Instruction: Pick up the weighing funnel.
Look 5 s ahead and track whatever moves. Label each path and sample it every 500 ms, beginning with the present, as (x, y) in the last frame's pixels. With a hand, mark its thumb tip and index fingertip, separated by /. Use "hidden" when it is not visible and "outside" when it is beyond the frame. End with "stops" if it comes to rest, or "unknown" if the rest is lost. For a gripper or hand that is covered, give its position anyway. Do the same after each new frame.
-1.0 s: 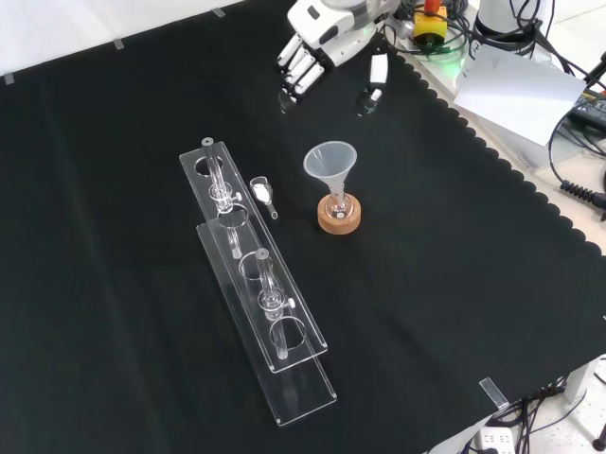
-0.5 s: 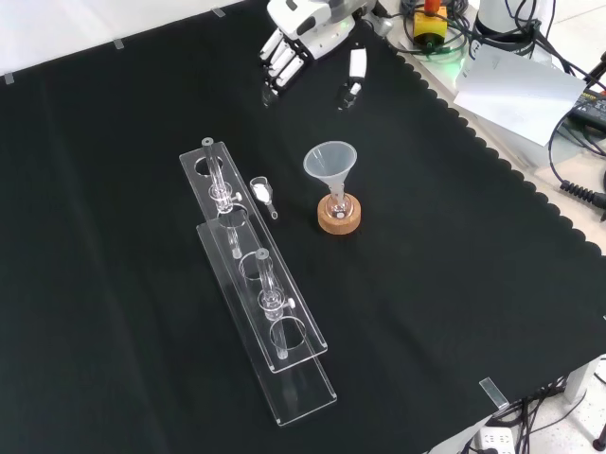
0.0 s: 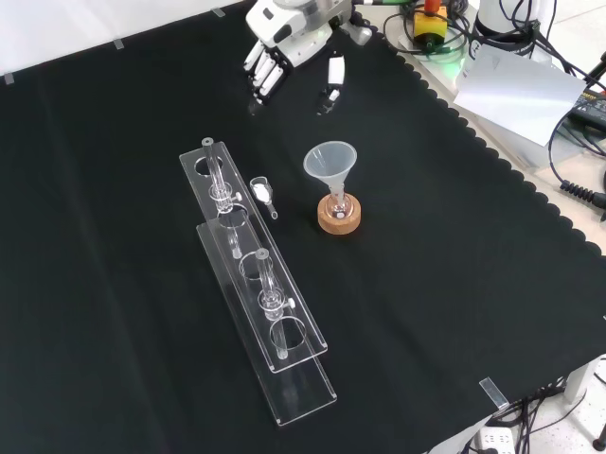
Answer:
glass weighing funnel with white powder: (263, 195) (263, 195) (263, 195) (263, 195) (262, 195) (262, 195) (261, 196) (260, 196) (260, 195) (258, 187) (253, 170)
white robot hand: (320, 113)/(253, 113) (301, 130)/(240, 133) (284, 145)/(232, 150) (280, 164)/(233, 167) (279, 174)/(235, 176) (277, 182)/(237, 182) (276, 190)/(239, 189) (273, 192)/(243, 191) (273, 192)/(248, 192) (271, 184)/(246, 184) (266, 166)/(241, 166)

